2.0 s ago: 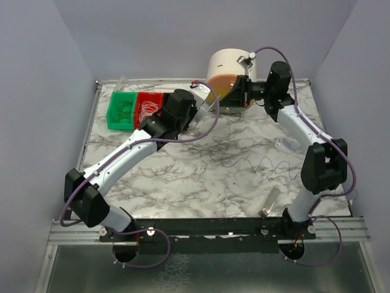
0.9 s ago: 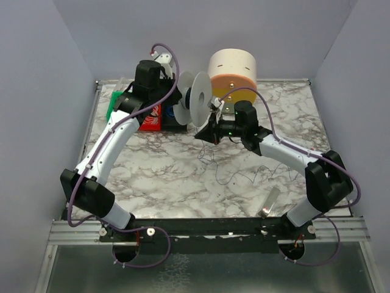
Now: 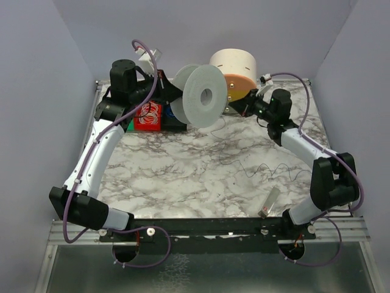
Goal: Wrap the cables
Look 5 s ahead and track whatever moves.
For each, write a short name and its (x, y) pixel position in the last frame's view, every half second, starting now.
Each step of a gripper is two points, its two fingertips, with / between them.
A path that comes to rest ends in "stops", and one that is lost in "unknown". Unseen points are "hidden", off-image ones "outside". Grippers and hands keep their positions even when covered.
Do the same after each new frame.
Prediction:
light grey spool: (199, 95) (199, 104) (202, 95) (201, 92) (200, 91) (203, 100) (204, 113) (209, 114) (211, 108) (207, 100) (204, 94)
thin blue cable: (250, 165) (249, 165) (249, 166) (249, 166) (252, 168) (254, 167) (255, 165) (259, 161) (257, 162) (252, 166) (248, 169)
robot's left gripper: (182, 92)/(182, 92) (184, 99)/(184, 99) (186, 90)/(186, 90) (187, 90)/(187, 90) (186, 86)/(186, 86) (188, 94)/(188, 94) (186, 107)/(186, 107) (191, 108)/(191, 108) (192, 112)/(192, 112) (183, 108)/(183, 108) (190, 108)/(190, 108)
robot's right gripper: (230, 103)/(230, 103) (230, 101)/(232, 99) (224, 137)/(227, 118) (206, 150)/(203, 130) (202, 142)/(200, 126) (211, 118)/(211, 118) (224, 107)/(224, 107) (231, 100)/(231, 100) (217, 106)/(217, 106) (206, 121)/(206, 121) (196, 133)/(196, 133)

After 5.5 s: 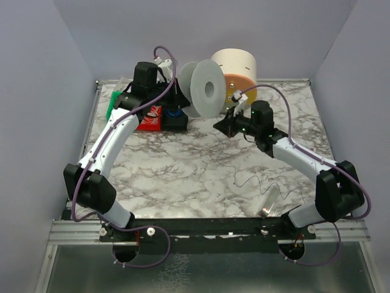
light grey spool: (202, 89) (203, 101) (208, 114) (214, 101) (218, 94) (216, 100) (209, 112) (206, 113) (207, 103) (206, 93) (206, 100)
thin blue cable: (244, 171) (260, 159) (257, 161) (255, 163) (257, 163) (262, 160) (269, 154) (269, 150) (257, 155) (247, 165) (259, 153)
robot's left gripper: (189, 104)/(189, 104) (188, 113)/(188, 113) (190, 126)/(190, 126) (193, 104)/(193, 104) (199, 104)/(199, 104) (198, 104)/(198, 104) (189, 120)/(189, 120) (186, 118)/(186, 118) (192, 112)/(192, 112) (191, 103)/(191, 103) (191, 109)/(191, 109)
robot's right gripper: (215, 125)/(215, 125) (232, 103)/(232, 103) (234, 104)/(234, 104) (236, 136)/(237, 128) (222, 149)/(222, 137) (216, 144)/(216, 144) (246, 116)/(246, 116) (236, 112)/(236, 112) (206, 128)/(206, 128) (203, 147)/(203, 147) (228, 126)/(228, 126)

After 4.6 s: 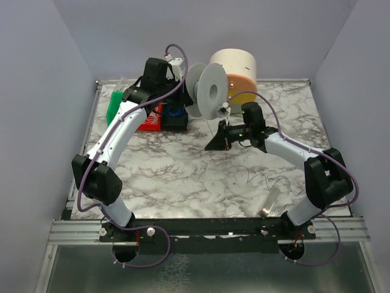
light grey spool: (206, 91) (206, 104) (211, 116) (213, 116) (211, 112) (206, 95) (207, 91) (207, 104) (208, 110) (209, 112) (208, 106)
thin blue cable: (245, 167) (264, 147) (274, 141) (265, 149) (258, 157) (248, 168) (255, 159) (264, 142) (255, 128) (247, 131) (232, 139)
robot's left gripper: (192, 102)/(192, 102) (190, 112)/(190, 112) (189, 119)/(189, 119) (191, 117)/(191, 117) (192, 118)/(192, 118) (193, 106)/(193, 106) (193, 104)/(193, 104) (189, 117)/(189, 117) (189, 120)/(189, 120) (186, 119)/(186, 119) (186, 114)/(186, 114)
robot's right gripper: (206, 148)/(206, 148) (231, 120)/(231, 120) (236, 116)/(236, 116) (228, 121)/(228, 121) (205, 132)/(205, 132) (208, 138)/(208, 138) (232, 118)/(232, 118) (253, 90)/(253, 90) (225, 122)/(225, 122) (228, 111)/(228, 111) (219, 115)/(219, 115)

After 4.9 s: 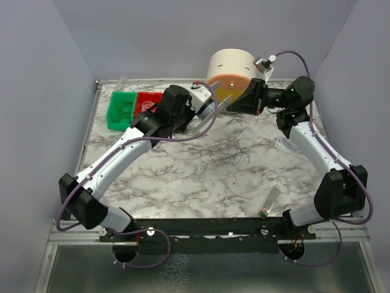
light grey spool: (209, 109) (204, 94) (201, 83) (201, 73) (202, 69) (203, 68) (204, 67) (204, 68) (199, 93) (202, 105) (207, 99)
thin blue cable: (233, 136) (224, 153) (211, 162) (206, 152) (206, 149) (207, 149) (207, 149) (208, 145) (242, 113) (254, 121) (228, 138)
robot's left gripper: (185, 116)/(185, 116) (188, 112)/(188, 112) (185, 98)/(185, 98) (188, 91)/(188, 91) (189, 88)/(189, 88) (189, 88)/(189, 88) (191, 86)/(191, 86) (190, 88)/(190, 88) (181, 107)/(181, 107) (181, 116)/(181, 116) (186, 110)/(186, 110)
robot's right gripper: (226, 110)/(226, 110) (202, 137)/(202, 137) (200, 152)/(200, 152) (210, 138)/(210, 138) (212, 147)/(212, 134) (199, 157)/(197, 149) (191, 149)/(190, 145) (205, 124)/(205, 124) (231, 104)/(231, 104) (233, 105)/(233, 105) (204, 128)/(204, 128)

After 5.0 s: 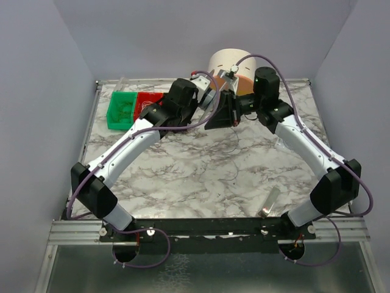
light grey spool: (207, 99) (207, 89) (211, 79) (211, 101) (213, 113) (213, 111) (215, 104) (210, 93) (212, 86) (214, 106) (216, 115)
thin blue cable: (228, 138) (216, 136) (229, 120) (241, 114) (238, 120) (238, 116) (230, 122) (222, 122) (225, 116) (229, 114) (225, 115)
robot's left gripper: (186, 110)/(186, 110) (192, 107)/(192, 107) (198, 97)/(198, 97) (191, 114)/(191, 114) (189, 122)/(189, 122) (186, 115)/(186, 115) (192, 111)/(192, 111) (197, 108)/(197, 108) (197, 102)/(197, 102) (194, 119)/(194, 119) (192, 123)/(192, 123)
robot's right gripper: (204, 128)/(204, 128) (199, 147)/(199, 147) (217, 132)/(217, 132) (232, 116)/(232, 116) (237, 122)/(237, 122) (238, 120)/(238, 120) (217, 132)/(217, 132) (210, 143)/(210, 143) (218, 139)/(218, 139) (237, 117)/(237, 117) (242, 110)/(242, 110)

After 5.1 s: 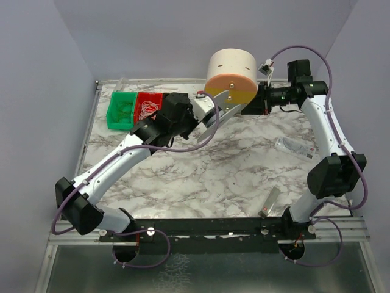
light grey spool: (217, 116) (219, 115) (215, 107) (212, 100) (211, 100) (212, 103) (215, 109) (219, 115) (218, 112) (216, 106) (215, 108)
thin blue cable: (224, 115) (222, 115) (217, 108) (213, 102) (211, 104) (212, 109) (213, 120) (217, 133) (220, 127) (221, 121) (219, 120)
robot's left gripper: (191, 123)/(191, 123) (193, 121)/(193, 121) (193, 120)/(193, 120) (196, 115)/(196, 115) (199, 116)/(199, 116) (201, 120)/(201, 120) (203, 125)/(203, 125) (208, 133)/(208, 133) (207, 128)/(207, 128) (205, 123)/(205, 123) (204, 125)/(204, 125)
robot's right gripper: (242, 112)/(242, 112) (230, 118)/(230, 118) (215, 115)/(215, 115) (204, 119)/(204, 119) (201, 133)/(201, 133) (208, 140)/(208, 140) (219, 161)/(219, 152) (247, 145)/(251, 134) (240, 146)/(245, 136) (239, 161)/(236, 142) (225, 169)/(214, 157)

